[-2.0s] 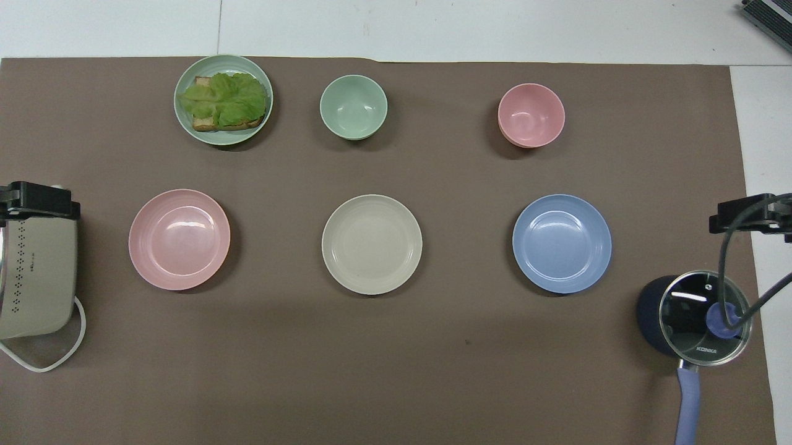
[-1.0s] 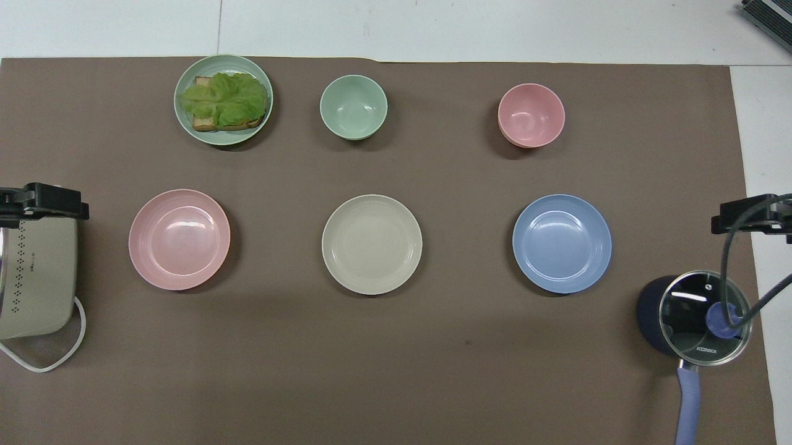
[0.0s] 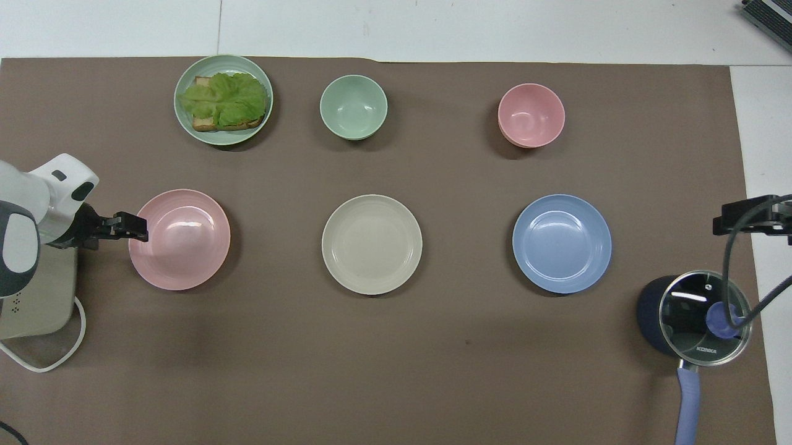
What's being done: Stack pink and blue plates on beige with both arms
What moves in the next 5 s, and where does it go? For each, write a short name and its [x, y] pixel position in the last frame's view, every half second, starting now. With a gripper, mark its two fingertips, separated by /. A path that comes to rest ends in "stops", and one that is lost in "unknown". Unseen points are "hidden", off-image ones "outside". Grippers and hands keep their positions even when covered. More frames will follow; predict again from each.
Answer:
pink plate: [179, 240] [179, 240] [182, 239] [185, 243] [224, 238] [303, 233] [352, 234] [367, 240] stops
robot's left gripper: [143, 236]/[96, 244] [156, 248]/[113, 255] [146, 253]/[134, 255] [134, 249]/[131, 249] [164, 245]/[161, 246] [247, 243]/[244, 243] [307, 245]/[305, 246] [320, 254]/[318, 255] [327, 252]/[324, 253] [336, 245]/[305, 256] [268, 226]/[223, 237]
robot's right gripper: [790, 237]/[720, 227] [790, 237]/[720, 228] [790, 237]/[720, 228] [790, 237]/[720, 228] outside/[722, 228] [788, 241]/[719, 231] [786, 239]/[717, 229] [786, 240]/[717, 230] [756, 231]/[693, 222] [709, 222]/[653, 215] [663, 224]/[615, 219]

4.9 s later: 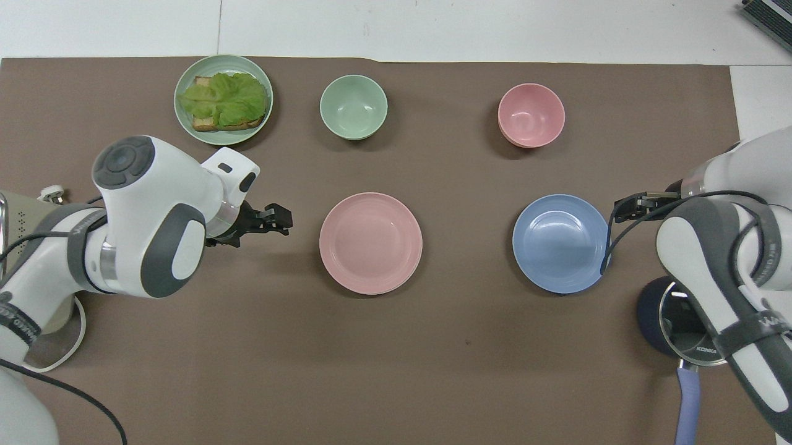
blue plate: [562, 244] [562, 244] [562, 244] [562, 244] [574, 233] [536, 227] [458, 221] [401, 228] [368, 239] [371, 246] [372, 246]
robot's left gripper: [284, 229]/[240, 240] [173, 213]/[123, 220] [109, 186]/[47, 193] [86, 182]/[19, 189] [87, 182]/[20, 189] [76, 182]/[8, 190] [85, 183]/[17, 190] [79, 183]/[10, 191] [70, 183]/[2, 192] stops
robot's right gripper: [668, 222]/[619, 217] [641, 234]/[597, 232] [630, 239]/[589, 239] [610, 241]/[597, 241] [621, 230]/[619, 230] [600, 220]/[598, 220] [515, 223]/[513, 223] [440, 232]/[438, 231] [418, 245]/[416, 245] [422, 254]/[420, 253] [422, 253]/[420, 252]

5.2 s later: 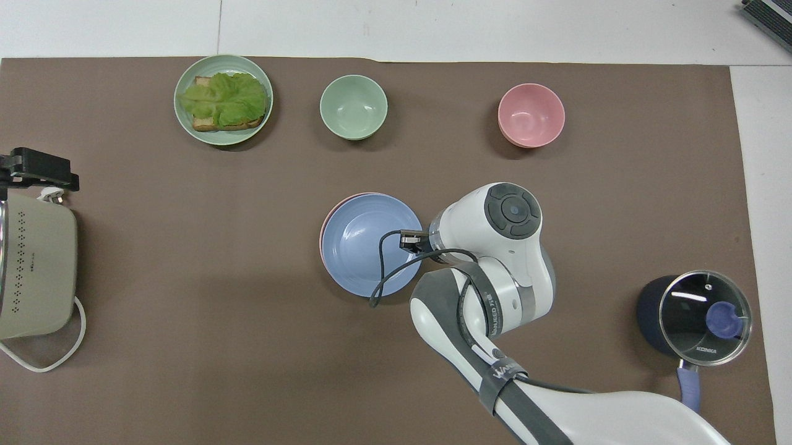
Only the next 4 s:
robot's right gripper: [422, 253]/[420, 252] [434, 254]/[409, 251] [502, 227]/[455, 221] [582, 216]/[531, 208] [668, 228]/[610, 218] [750, 220]/[684, 211] [781, 224]/[710, 214] [780, 233]/[709, 223] [777, 232]/[706, 225]

